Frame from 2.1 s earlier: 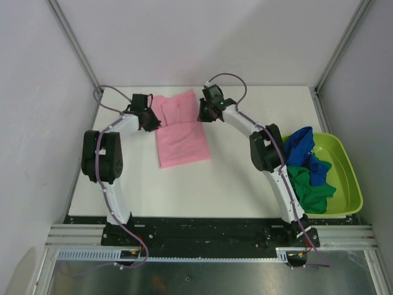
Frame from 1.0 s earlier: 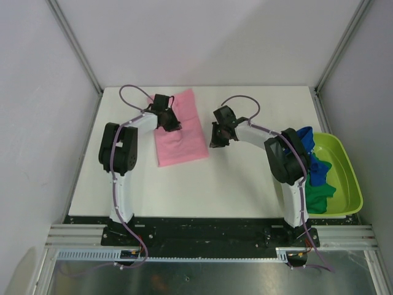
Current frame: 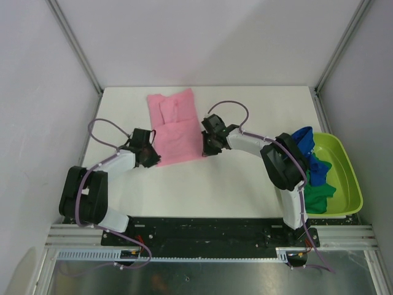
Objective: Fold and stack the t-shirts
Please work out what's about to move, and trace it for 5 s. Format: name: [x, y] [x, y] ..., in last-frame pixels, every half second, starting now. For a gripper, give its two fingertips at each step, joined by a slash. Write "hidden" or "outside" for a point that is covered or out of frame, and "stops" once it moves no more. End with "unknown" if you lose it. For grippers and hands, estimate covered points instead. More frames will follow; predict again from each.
pink t-shirt: [176, 128] [176, 128] [176, 128] [176, 128] [176, 129] [175, 135] [176, 142] [177, 144] [179, 139] [178, 132] [179, 129]
robot's left gripper: [157, 162]/[159, 160] [153, 166]/[158, 162] [155, 165]/[159, 163] [157, 164]/[157, 163] [157, 163]/[157, 163] [154, 171]/[154, 171] [150, 174]/[150, 174] [146, 162]/[146, 162] [150, 125]/[150, 125] [149, 113]/[149, 113] [150, 114]/[150, 114]
robot's right gripper: [204, 154]/[205, 154] [205, 156]/[208, 156] [205, 156]/[209, 156] [204, 155]/[209, 155] [204, 156]/[204, 156] [205, 160]/[205, 160] [205, 165]/[205, 165] [207, 158]/[207, 158] [204, 122]/[204, 122] [194, 106]/[194, 106] [197, 107]/[197, 107]

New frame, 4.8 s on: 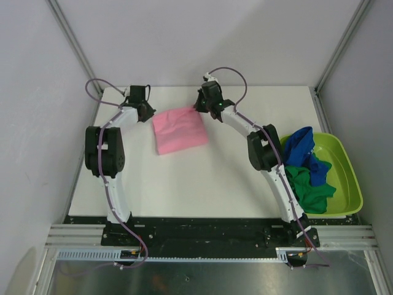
robot's left gripper: [151, 115]/[151, 115] [148, 112]/[148, 112] [143, 113]/[147, 110] [158, 117]/[159, 117] [153, 118]/[154, 117] [170, 113]/[174, 111] [194, 129]/[198, 127] [184, 132]/[190, 131] [183, 135]/[188, 135] [180, 139]/[185, 138] [170, 134]/[176, 133]
robot's right gripper: [196, 106]/[196, 106] [193, 102]/[201, 103] [194, 106]/[197, 107] [192, 113]/[196, 113] [192, 112]/[198, 112] [213, 105]/[222, 108] [227, 117]/[237, 120] stops

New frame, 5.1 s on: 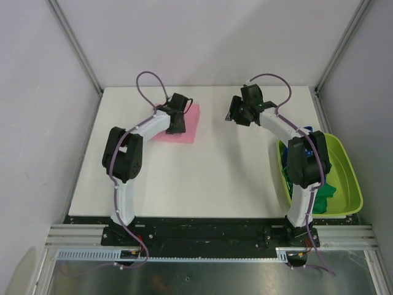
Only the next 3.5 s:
pink t-shirt: [176, 123] [174, 123] [172, 123] [153, 120] [133, 117] stops
robot's left gripper: [174, 133]/[181, 132] [189, 122]/[198, 123] [183, 124]/[191, 126] [159, 114]/[168, 116] [143, 114]/[152, 115] [148, 121]/[157, 123] [154, 125]/[162, 126] [158, 125]/[173, 126]
robot's right gripper: [226, 119]/[236, 122] [226, 120]/[236, 123] [227, 120]/[237, 123] [226, 121]/[236, 123] [223, 123]/[233, 125] [221, 127]/[231, 129] [222, 129]/[232, 132] [222, 131]/[232, 133]

